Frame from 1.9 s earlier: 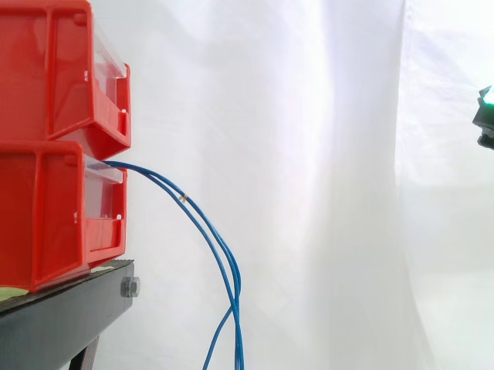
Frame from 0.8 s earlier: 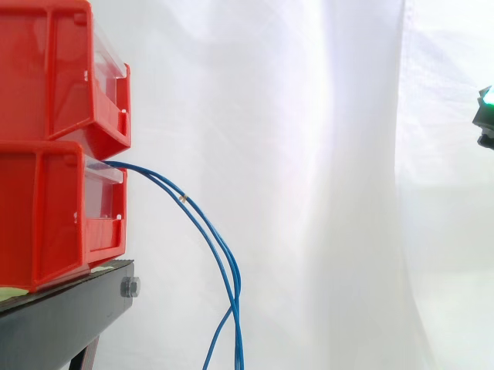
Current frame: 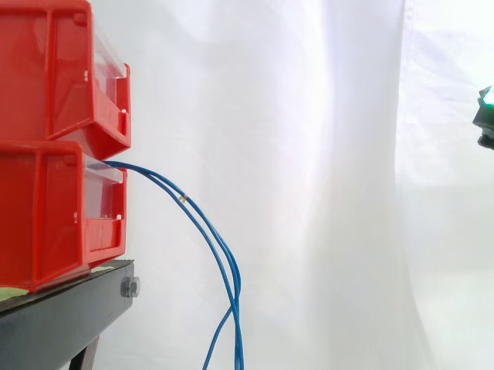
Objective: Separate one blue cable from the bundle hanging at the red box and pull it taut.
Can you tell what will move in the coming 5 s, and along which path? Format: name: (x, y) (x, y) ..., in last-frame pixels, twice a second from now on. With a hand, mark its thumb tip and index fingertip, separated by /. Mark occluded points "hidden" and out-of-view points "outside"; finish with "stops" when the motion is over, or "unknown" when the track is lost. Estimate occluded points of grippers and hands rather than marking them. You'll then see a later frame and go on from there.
blue cable: (207, 239) (207, 239) (207, 239) (207, 239) (207, 239) (207, 239) (207, 239) (208, 239) (217, 235) (228, 230) (228, 229)
blue cable with tape marker: (216, 235) (216, 235) (216, 235) (216, 235) (216, 235) (216, 235) (216, 235) (217, 235) (226, 230) (237, 224) (237, 224)
blue cable: (218, 234) (218, 234) (218, 234) (218, 234) (218, 234) (218, 234) (218, 234) (218, 233) (227, 226) (239, 218) (240, 218)
five-fingered robot hand: outside outside outside (432, 145)/(367, 201) (353, 171)/(289, 221) (304, 204)/(241, 251) (279, 230)/(212, 274) (269, 221)/(195, 262) (271, 194)/(191, 237) (274, 175)/(191, 219) (273, 177)/(190, 221)

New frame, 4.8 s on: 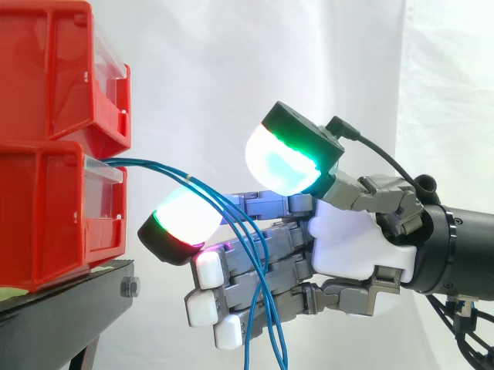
blue cable: (232, 227) (222, 233) (212, 238) (214, 237) (233, 227) (253, 217) (269, 209) (283, 200) (281, 199) (278, 197) (282, 197)
blue cable with tape marker: (241, 222) (231, 227) (222, 233) (223, 232) (238, 222) (254, 211) (266, 201) (276, 192) stops
blue cable: (243, 215) (235, 221) (228, 228) (228, 228) (242, 218) (255, 208) (263, 197) (270, 186) (269, 185) (267, 185) (271, 183)
five-fingered robot hand: (274, 170)/(191, 214) (272, 189)/(189, 232) (271, 208)/(187, 250) (271, 208)/(189, 249) (279, 191)/(201, 233) (286, 174)/(213, 217) (283, 166)/(219, 205) (276, 160)/(225, 193) (275, 165)/(226, 193) (273, 170)/(228, 193) (289, 155)/(229, 192)

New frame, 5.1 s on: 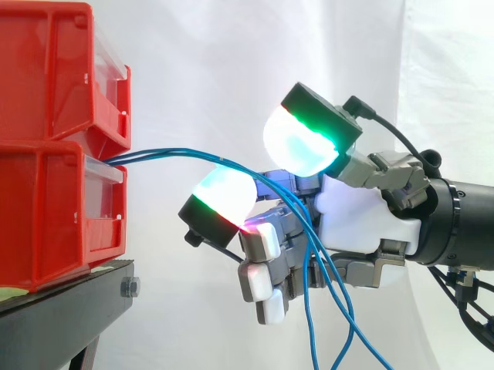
blue cable: (283, 197) (294, 193) (282, 177) (301, 180) (278, 195) (254, 215) (243, 224) (243, 225) (243, 226) (244, 228) (247, 224)
blue cable with tape marker: (279, 190) (285, 184) (276, 167) (286, 166) (276, 185) (267, 201) (263, 207) (265, 205) (268, 203) (269, 202) (273, 192)
blue cable: (272, 183) (276, 178) (272, 163) (279, 162) (272, 180) (265, 198) (262, 205) (264, 203) (268, 202) (269, 200) (275, 192)
five-fingered robot hand: (293, 151)/(229, 192) (288, 150)/(235, 187) (306, 172)/(246, 173) (289, 126)/(245, 172) (298, 181)/(250, 196) (297, 180)/(242, 219) (287, 174)/(241, 225) (285, 177)/(248, 223) (284, 179)/(250, 220) (279, 186)/(249, 215) (288, 175)/(248, 203)

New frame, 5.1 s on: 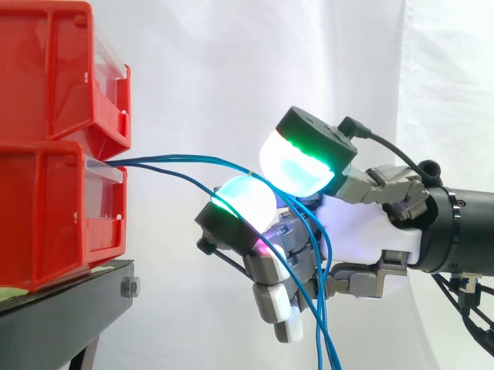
blue cable: (248, 224) (247, 224) (247, 224) (241, 228) (238, 231) (234, 232) (231, 234) (232, 234) (229, 235) (224, 238) (222, 240)
five-fingered robot hand: (290, 173)/(248, 200) (289, 173)/(248, 200) (287, 174)/(248, 200) (291, 173)/(248, 201) (288, 172)/(249, 200) (291, 181)/(251, 201) (295, 177)/(252, 202) (286, 164)/(253, 203) (286, 173)/(256, 205) (289, 169)/(258, 208) (289, 171)/(260, 210)

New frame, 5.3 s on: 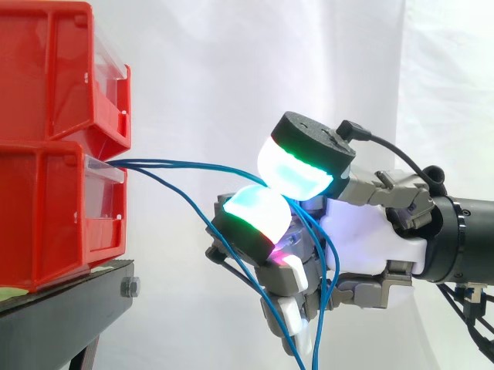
blue cable: (224, 241) (223, 240) (223, 240) (222, 240) (223, 240) (226, 239) (223, 240) (221, 240) (220, 240) (215, 241) (211, 241)
five-fingered robot hand: (288, 179)/(262, 210) (301, 182)/(263, 208) (289, 168)/(262, 207) (289, 173)/(262, 206) (293, 173)/(263, 205) (293, 169)/(265, 205) (291, 167)/(261, 205) (287, 172)/(259, 207) (290, 176)/(259, 206) (289, 166)/(256, 207) (289, 166)/(254, 208)

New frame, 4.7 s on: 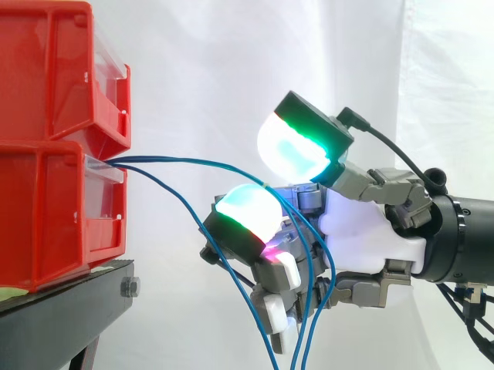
blue cable: (211, 241) (211, 241) (210, 241) (208, 241) (205, 241) (201, 241) (196, 243) stops
blue cable with tape marker: (273, 193) (272, 192) (271, 191) (269, 191) (266, 193) (263, 196) (259, 194) (258, 194) (258, 196) stops
blue cable: (279, 197) (277, 194) (274, 192) (272, 193) (271, 197) (269, 200) (264, 198) (264, 198) (265, 201) stops
five-fingered robot hand: (286, 158)/(254, 209) (290, 171)/(254, 208) (293, 184)/(254, 207) (296, 194)/(252, 207) (297, 199)/(248, 209) (297, 203)/(244, 210) (291, 203)/(240, 210) (291, 190)/(237, 209) (285, 191)/(237, 210) (290, 206)/(237, 210) (303, 233)/(241, 214)

